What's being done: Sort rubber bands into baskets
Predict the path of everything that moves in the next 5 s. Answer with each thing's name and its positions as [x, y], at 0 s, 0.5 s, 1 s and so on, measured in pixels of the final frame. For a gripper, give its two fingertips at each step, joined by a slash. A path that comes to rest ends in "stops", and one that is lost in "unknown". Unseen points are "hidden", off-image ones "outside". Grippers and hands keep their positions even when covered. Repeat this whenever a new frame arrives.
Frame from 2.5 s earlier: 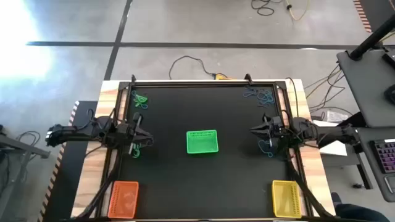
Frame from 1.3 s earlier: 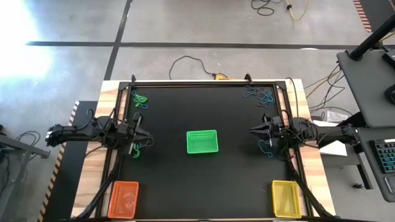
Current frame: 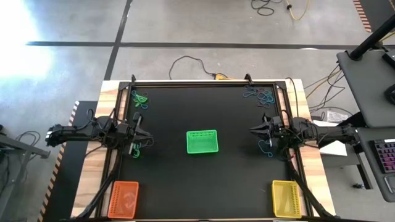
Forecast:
gray rubber band: [262, 102] [262, 102] [262, 102] hidden hidden hidden hidden [262, 104] [250, 114] [238, 125] [230, 126]
right gripper: [249, 129]/[249, 131] [249, 128]/[249, 130] [249, 128]/[249, 129] [252, 117]/[252, 122] [255, 106]/[254, 114] [260, 101]/[259, 108] [262, 102]/[260, 107] [262, 104]/[261, 106] [250, 113]/[249, 114] [238, 121]/[238, 123] [229, 123]/[229, 125]

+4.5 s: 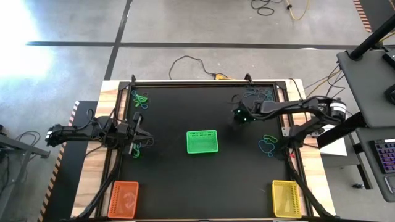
gray rubber band: [238, 125] [230, 126] [233, 123] [233, 123] [227, 122] [221, 122] [205, 133] [201, 141] stops
right gripper: [238, 121]/[238, 123] [229, 123]/[229, 125] [229, 124]/[230, 128] [228, 125]/[228, 128] [224, 123]/[224, 125] [220, 120]/[220, 122] [204, 130]/[204, 132] [199, 139]/[200, 141] [199, 139]/[199, 143] [199, 137]/[200, 143] [217, 122]/[217, 128]

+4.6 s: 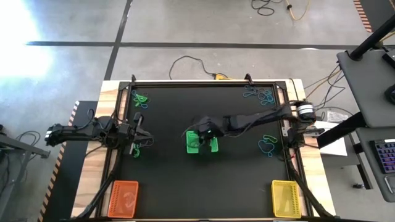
gray rubber band: [260, 94] [260, 94] [260, 94] [260, 94] [260, 94] [260, 94] hidden hidden [206, 135] [203, 137] [202, 139]
right gripper: [199, 137]/[201, 143] [221, 118]/[221, 124] [243, 99]/[241, 106] [258, 88]/[255, 94] [261, 90]/[258, 93] [255, 94]/[254, 96] [243, 100]/[243, 102] [231, 107]/[231, 109] [206, 131]/[207, 133] [202, 133]/[202, 134] [199, 137]/[200, 139]

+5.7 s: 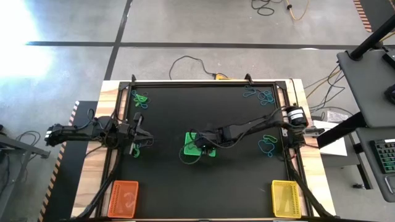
right gripper: [196, 142]/[196, 144] [195, 138]/[197, 144] [235, 107]/[235, 115] [242, 99]/[241, 106] [249, 92]/[247, 97] [253, 87]/[250, 92] [252, 88]/[250, 92] [250, 89]/[249, 91] [246, 93]/[245, 95] [240, 100]/[239, 102] [230, 109]/[229, 111]

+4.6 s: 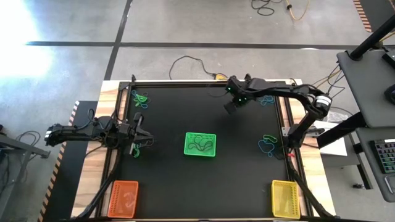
left gripper: [154, 136]/[154, 138] [154, 136]/[154, 138] [154, 136]/[154, 138] [154, 136]/[154, 138] [154, 136]/[154, 138] [154, 136]/[154, 138] [154, 136]/[154, 138] [153, 132]/[152, 137] [152, 127]/[150, 135] [150, 132]/[148, 140] [150, 136]/[147, 143]
right gripper: [238, 101]/[238, 103] [228, 111]/[227, 113] [217, 121]/[217, 123] [202, 134]/[202, 136] [198, 137]/[200, 143] [214, 142]/[216, 148] [235, 147]/[237, 153] [235, 147]/[237, 153] [229, 145]/[232, 151] [231, 151]/[234, 157] [233, 156]/[236, 161]

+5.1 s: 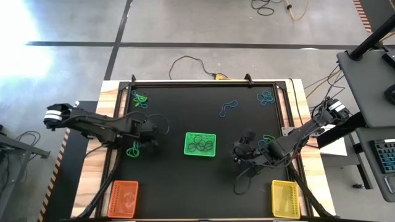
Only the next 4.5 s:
gray rubber band: [146, 142] [146, 142] [149, 141] [149, 142] [151, 141] [162, 127] [177, 110] [178, 115] stops
left gripper: [149, 136]/[147, 144] [149, 139]/[148, 142] [152, 138]/[151, 141] [150, 139]/[149, 143] [152, 139]/[151, 142] [161, 125]/[161, 126] [175, 106]/[175, 108] [175, 109]/[174, 113] [175, 111]/[173, 117] [177, 113]/[174, 120]

